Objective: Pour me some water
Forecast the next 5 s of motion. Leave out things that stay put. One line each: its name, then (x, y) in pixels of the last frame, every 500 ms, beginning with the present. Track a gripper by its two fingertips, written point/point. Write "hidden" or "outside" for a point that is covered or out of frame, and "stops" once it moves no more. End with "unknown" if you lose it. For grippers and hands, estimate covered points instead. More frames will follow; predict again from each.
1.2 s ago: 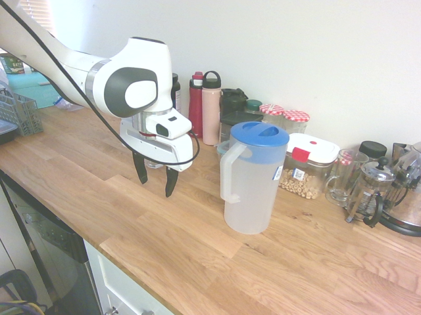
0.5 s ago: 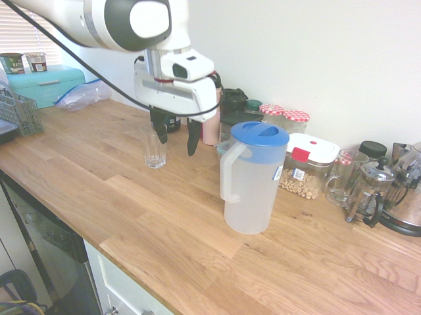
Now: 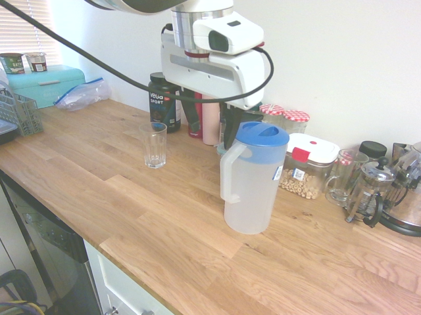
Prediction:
translucent pitcher with blue lid: (252, 177) (252, 177) (252, 177) (252, 177) (250, 176) (242, 158) (213, 133) (180, 127) (174, 138) (173, 140) (178, 138)
gripper: (226, 143)/(196, 129) (241, 158)/(210, 143) (245, 168)/(215, 153) (241, 170)/(219, 159) (234, 169)/(226, 165) (232, 166)/(230, 165) (203, 120)/(199, 120) (169, 116)/(167, 117) (170, 112)/(167, 113) (163, 112)/(161, 114) (169, 105)/(167, 106)

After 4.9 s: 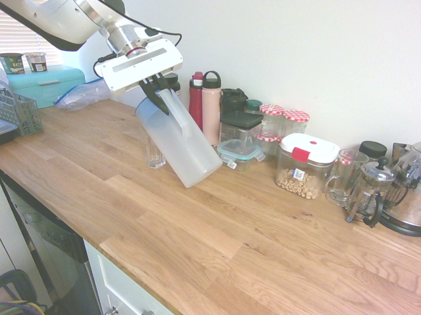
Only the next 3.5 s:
translucent pitcher with blue lid: (178, 138) (180, 138) (181, 132) (191, 115) (226, 142) (237, 155) (248, 167) (259, 179)
gripper: (168, 107)/(166, 108) (171, 106)/(168, 107) (172, 102)/(169, 103) (193, 90)/(190, 91) (223, 130)/(219, 130) (237, 148)/(234, 147) (243, 166)/(240, 165) (243, 172)/(240, 171)

